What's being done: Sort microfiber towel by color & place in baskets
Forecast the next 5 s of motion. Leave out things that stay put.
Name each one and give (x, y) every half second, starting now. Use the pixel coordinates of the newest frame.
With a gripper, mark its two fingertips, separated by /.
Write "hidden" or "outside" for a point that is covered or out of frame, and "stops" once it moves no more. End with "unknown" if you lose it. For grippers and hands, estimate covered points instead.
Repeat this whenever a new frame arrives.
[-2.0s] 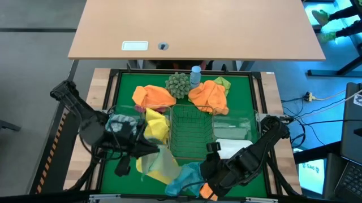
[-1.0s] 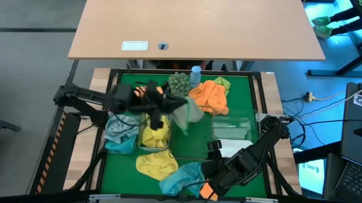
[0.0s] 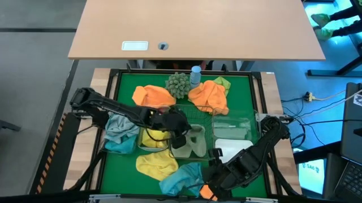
orange towel: (220, 180) (220, 180) (220, 180) (220, 180) (220, 180) (220, 180) (220, 181) (220, 182) (218, 173) (217, 163) (218, 149)
robot's left gripper: (191, 128)/(191, 128) (193, 127)/(193, 127) (192, 129)/(193, 131) (192, 125)/(192, 128) (190, 127)/(190, 130) (189, 134)/(188, 137) (181, 132)/(180, 136) (163, 140)/(162, 144) (159, 150)/(158, 154) (161, 155)/(160, 159) (163, 152)/(162, 157)
robot's right gripper: (210, 181)/(209, 172) (216, 197)/(214, 188) outside/(218, 196) (220, 196)/(219, 188) (219, 197)/(219, 189) (219, 193)/(220, 186) (218, 191)/(219, 184) (218, 193)/(218, 191) (217, 188)/(217, 187) (217, 169)/(217, 169) (228, 142)/(228, 142)

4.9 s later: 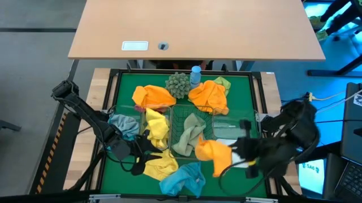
orange towel: (215, 154) (228, 127) (233, 114) (233, 117) (232, 120) (232, 122) stops
robot's left gripper: (162, 154)/(162, 158) (163, 152)/(162, 156) (163, 152)/(162, 156) (163, 150)/(163, 155) (163, 150)/(163, 155) (163, 150)/(163, 155) (161, 158)/(160, 162) (160, 161)/(159, 165) (154, 169)/(153, 172) (155, 167)/(154, 171) (157, 165)/(156, 170)
robot's right gripper: (225, 149)/(225, 148) (238, 123)/(238, 123) (244, 109)/(244, 109) (244, 122)/(244, 122) (239, 120)/(239, 120) (239, 112)/(239, 111) (239, 118)/(239, 118) (238, 122)/(239, 121) (239, 129)/(244, 124) stops

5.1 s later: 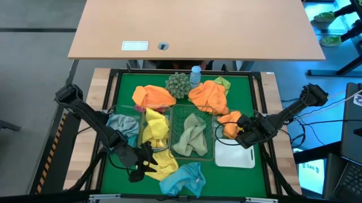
yellow towel: (158, 165) (158, 165) (158, 165) (158, 165) (158, 165) (158, 165) (158, 165) (159, 166) (161, 167) (157, 149) (152, 122)
robot's left gripper: (157, 166)/(156, 172) (160, 165)/(159, 171) (160, 164)/(159, 170) (163, 167)/(162, 173) (160, 168)/(158, 174) (161, 166)/(160, 171) (160, 166)/(159, 172) (159, 171)/(159, 171) (159, 172)/(159, 172) (153, 148)/(153, 148) (144, 114)/(144, 114)
robot's right gripper: (239, 132)/(245, 125) (239, 132)/(245, 125) (239, 132)/(245, 125) (239, 132)/(245, 125) (239, 132)/(245, 125) (239, 132)/(244, 125) (239, 132)/(244, 125) (239, 132)/(244, 125) (235, 131)/(240, 124) (231, 124)/(237, 117) (229, 118)/(236, 112)

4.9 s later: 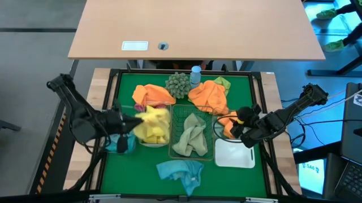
robot's left gripper: (145, 120)/(145, 120) (148, 111)/(148, 111) (157, 125)/(157, 125) (157, 136)/(157, 136) (156, 137)/(158, 140) (159, 136)/(161, 139) (158, 132)/(160, 135) stops
robot's right gripper: (229, 119)/(236, 112) (228, 119)/(234, 113) (227, 116)/(234, 109) (221, 108)/(227, 101) (217, 96)/(222, 90) (220, 88)/(226, 82) (216, 88)/(222, 83) (214, 93)/(220, 88) (212, 97)/(217, 92) (213, 96)/(216, 94) (216, 96)/(216, 96)

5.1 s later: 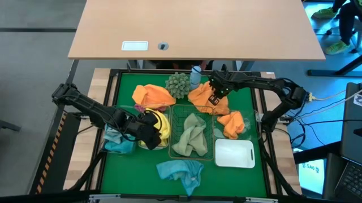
orange towel: (209, 98) (210, 98) (217, 93) (231, 94) (245, 112) (234, 117) (230, 120) stops
robot's left gripper: (159, 131)/(161, 134) (159, 131)/(161, 134) (159, 131)/(161, 134) (159, 130)/(161, 133) (159, 130)/(161, 133) (159, 130)/(161, 133) (159, 130)/(161, 133) (159, 130)/(161, 133) (159, 126)/(161, 130) (159, 121)/(161, 125) (161, 114)/(163, 118)
robot's right gripper: (216, 95)/(217, 95) (221, 90)/(221, 90) (226, 83)/(226, 83) (246, 79)/(246, 79) (254, 96)/(254, 96) (244, 106)/(244, 106) (234, 119)/(234, 119) (237, 125)/(237, 125) (239, 134)/(239, 134) (238, 133)/(239, 132) (238, 131)/(239, 131)

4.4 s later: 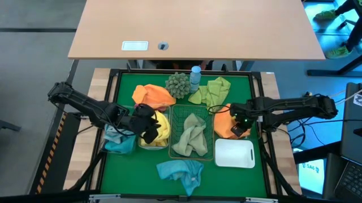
robot's left gripper: (159, 122)/(161, 126) (161, 116)/(163, 120) (155, 104)/(157, 107) (142, 95)/(145, 97) (139, 92)/(142, 95) (140, 93)/(143, 95) (140, 93)/(144, 95) (140, 93)/(144, 95) (141, 94)/(144, 97) (140, 97)/(144, 100) (140, 96)/(145, 100)
robot's right gripper: (239, 133)/(239, 132) (238, 131)/(239, 131) (237, 134)/(241, 131) (234, 129)/(236, 126) (231, 104)/(235, 101) (232, 104)/(236, 100) (230, 112)/(234, 109) (234, 126)/(237, 122) (234, 129)/(237, 125) (233, 125)/(236, 122) (233, 122)/(236, 119)

